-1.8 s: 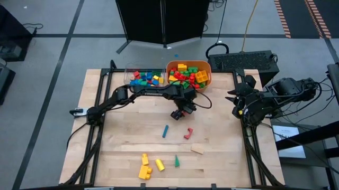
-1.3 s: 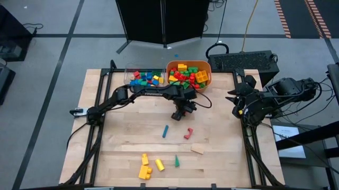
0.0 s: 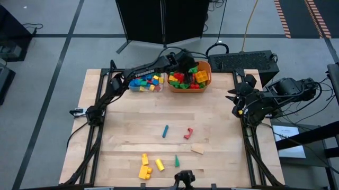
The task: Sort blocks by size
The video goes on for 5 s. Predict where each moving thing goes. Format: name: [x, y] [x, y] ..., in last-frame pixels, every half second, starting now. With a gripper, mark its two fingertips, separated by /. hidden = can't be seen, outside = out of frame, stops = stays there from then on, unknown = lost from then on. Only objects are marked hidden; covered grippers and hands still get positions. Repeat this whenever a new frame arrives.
red arch block: [189, 134] [189, 134] [189, 134] hidden hidden hidden [192, 79] [185, 70] [188, 75] stops
robot's left gripper: [190, 65]/[193, 73] [192, 101]/[190, 112] [191, 114]/[198, 123] [185, 125]/[192, 134] [186, 132]/[193, 139] [189, 132]/[192, 135] [189, 85]/[192, 87] [180, 69]/[184, 72] [170, 92]/[177, 100] [163, 117]/[173, 127] [162, 126]/[172, 133]

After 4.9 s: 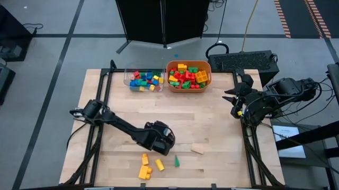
long blue block: hidden [165, 131] [169, 106] [173, 81] [175, 66] hidden [176, 82] stops
plain wooden block: [198, 149] [198, 149] [198, 149] [198, 149] [198, 149] [198, 149] [198, 149] [198, 149] [198, 149] [198, 148] [201, 134]
robot's left gripper: [161, 125]/[172, 132] [160, 128]/[166, 131] [172, 127]/[173, 128] [178, 74]/[179, 75] [176, 69]/[180, 71] [190, 82]/[192, 89] [191, 110]/[191, 119] [201, 140]/[198, 149] [200, 145]/[198, 154] [196, 149]/[195, 153] [200, 136]/[199, 139]
robot's right gripper: [223, 97]/[225, 93] [223, 98]/[224, 94] [223, 98]/[225, 93] [223, 96]/[225, 92] [223, 96]/[225, 92] [217, 113]/[217, 108] [216, 148]/[216, 145] [218, 152]/[218, 149] [218, 152]/[218, 149] [219, 151]/[219, 148] [219, 148]/[219, 145]

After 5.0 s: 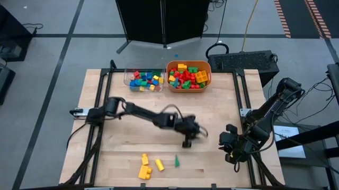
plain wooden block: [201, 134] [194, 81] [186, 76] [182, 81] stops
green triangular block: [177, 161] [177, 161] [177, 161] [177, 161] [177, 161] [177, 161] [177, 161] [178, 161] [180, 157] hidden [158, 73]
robot's left gripper: [200, 136]/[199, 139] [193, 80]/[195, 83] [183, 70]/[188, 78] [185, 94]/[183, 107] [184, 134]/[174, 144] [182, 152]/[171, 158] [184, 157]/[173, 163] [180, 163]/[175, 165] [183, 154]/[181, 156] [185, 94]/[186, 97] [153, 70]/[155, 72]
robot's right gripper: [219, 148]/[219, 145] [218, 146]/[218, 143] [218, 146]/[218, 143] [218, 144]/[218, 141] [216, 145]/[217, 142] [217, 146]/[217, 143] [217, 146]/[217, 143] [218, 145]/[218, 142] [218, 144]/[218, 141] [216, 142]/[217, 139] [217, 141]/[217, 138]

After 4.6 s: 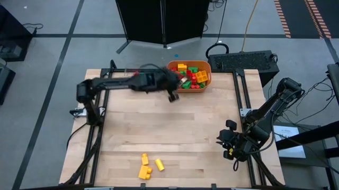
green triangular block: hidden [157, 74] [151, 80] [151, 80] [151, 80] [151, 80] [151, 80] [151, 80] [151, 80] hidden hidden
robot's left gripper: [179, 84]/[180, 86] [149, 68]/[151, 70] [146, 70]/[150, 76] [140, 98]/[141, 105] [141, 118]/[149, 122] [141, 149]/[149, 149] [140, 158]/[149, 159] [145, 162]/[152, 162] [150, 151]/[154, 152] [166, 123]/[170, 124] [176, 79]/[179, 80]

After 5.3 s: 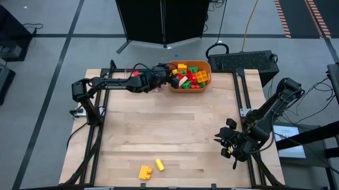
small yellow toy brick: [175, 72] [172, 81] stops
large yellow toy brick: [145, 172] [145, 172] [145, 172] hidden [144, 170] [147, 169] [156, 159] [162, 145] [168, 131] [173, 117] [173, 118]
yellow cylinder block: [159, 165] [159, 165] [159, 165] [159, 165] [159, 165] [159, 165] [166, 160] [178, 154] [192, 147] [206, 141] [218, 135]
robot's left gripper: [173, 71]/[178, 74] [176, 101]/[178, 107] [154, 149]/[155, 160] [145, 166]/[152, 172] [141, 169]/[149, 173] [143, 174]/[151, 177] [150, 160]/[156, 162] [154, 135]/[160, 138] [171, 108]/[177, 110] [173, 107]/[177, 112] [171, 101]/[176, 106]

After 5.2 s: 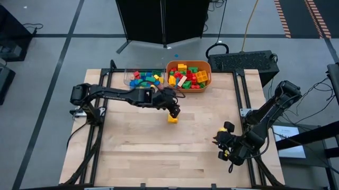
large yellow toy brick: [173, 118] [173, 118] [173, 118] [173, 118] [172, 118] hidden hidden [174, 107] stops
yellow cylinder block: [223, 132] [236, 128] [238, 126] stops
robot's left gripper: [175, 101]/[180, 106] [174, 100]/[179, 109] [170, 105]/[175, 115] [165, 111]/[175, 114] [168, 114]/[178, 118] [170, 119]/[180, 123] [169, 114]/[179, 119] [172, 98]/[180, 105] [179, 99]/[178, 110] [178, 101]/[176, 112] [175, 105]/[174, 114]
robot's right gripper: [213, 141]/[213, 138] [213, 141]/[213, 138] [213, 141]/[213, 138] [212, 140]/[213, 137] [212, 140]/[213, 137] [213, 140]/[213, 137] [213, 139]/[214, 136] [213, 139]/[214, 136] [214, 138]/[215, 135] [215, 137]/[216, 134] [216, 135]/[217, 132]

